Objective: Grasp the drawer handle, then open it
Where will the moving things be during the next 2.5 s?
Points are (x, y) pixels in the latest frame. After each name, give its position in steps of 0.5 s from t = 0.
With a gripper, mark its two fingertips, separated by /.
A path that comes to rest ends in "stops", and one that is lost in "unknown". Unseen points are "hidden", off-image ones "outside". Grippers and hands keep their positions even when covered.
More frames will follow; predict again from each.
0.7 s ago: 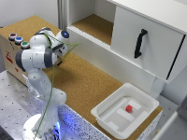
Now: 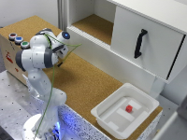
wooden drawer with black handle: (25, 48) (25, 48) (27, 50) (33, 54) (38, 57) (42, 60)
gripper: (55, 53)/(53, 51) (55, 53)/(53, 51) (59, 55)/(57, 53) (64, 59)/(62, 57) (69, 62)/(67, 60) (72, 64)/(70, 62)

